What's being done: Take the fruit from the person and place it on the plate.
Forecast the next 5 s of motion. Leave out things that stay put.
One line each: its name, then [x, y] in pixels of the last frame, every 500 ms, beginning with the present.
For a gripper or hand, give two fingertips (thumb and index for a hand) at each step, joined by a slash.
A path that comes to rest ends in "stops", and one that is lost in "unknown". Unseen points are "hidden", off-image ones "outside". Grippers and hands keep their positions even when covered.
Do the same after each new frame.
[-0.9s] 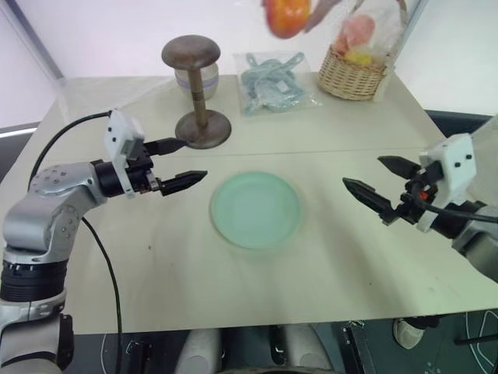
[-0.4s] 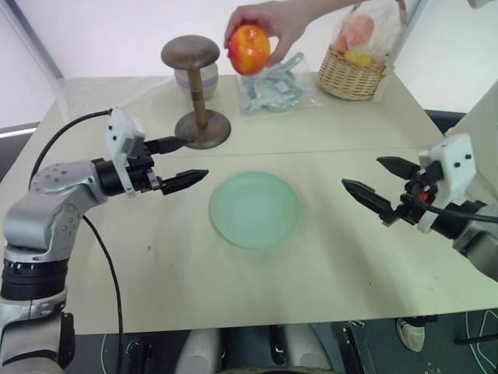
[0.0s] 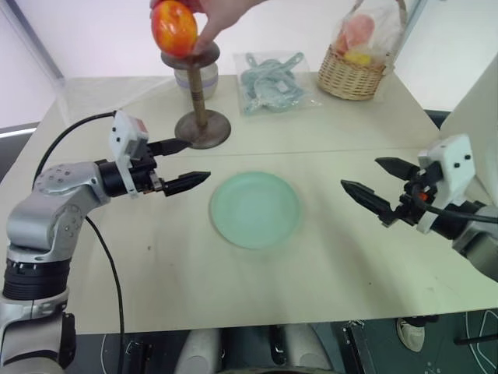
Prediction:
red-yellow apple: [174, 29] hidden [175, 2] [169, 38] [172, 52] [176, 59] [178, 63] [175, 66] [165, 65] [184, 99] [225, 158]
left gripper: [191, 143]/[211, 173] [191, 143]/[211, 173] [176, 115]/[201, 145] [164, 63]/[192, 92] [169, 59]/[195, 74] [173, 61]/[200, 68] [174, 60]/[203, 65] [172, 60]/[200, 64] [160, 61]/[190, 63] [180, 93]/[206, 104] [223, 146]/[241, 173]
right gripper: [374, 160]/[340, 181] [374, 144]/[337, 166] [354, 130]/[319, 151] [339, 130]/[305, 151] [335, 131]/[302, 152] [335, 132]/[301, 152] [335, 132]/[301, 152] [334, 132]/[301, 152] [334, 134]/[300, 153] [338, 140]/[305, 159] [346, 149]/[312, 167]
person's hand: [195, 52]/[151, 14] outside [195, 24]/[153, 0] [191, 60]/[145, 23] [197, 68]/[149, 37] [202, 74]/[153, 46] [203, 80]/[154, 51] [201, 84]/[152, 53] [200, 86]/[139, 38] outside outside

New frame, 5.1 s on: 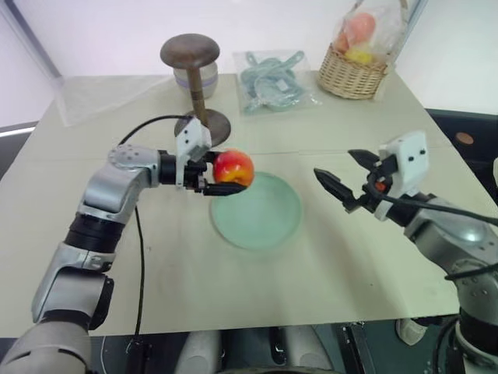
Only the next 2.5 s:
red-yellow apple: [233, 170] [236, 188] [238, 190] [244, 210] [244, 189] [242, 186]
left gripper: [232, 157]/[247, 187] [237, 171]/[245, 206] [240, 173]/[247, 209] [254, 180]/[251, 212] [256, 174]/[252, 206] [230, 150]/[227, 187]
right gripper: [348, 151]/[314, 168] [326, 194]/[301, 221] [327, 203]/[303, 231] stops

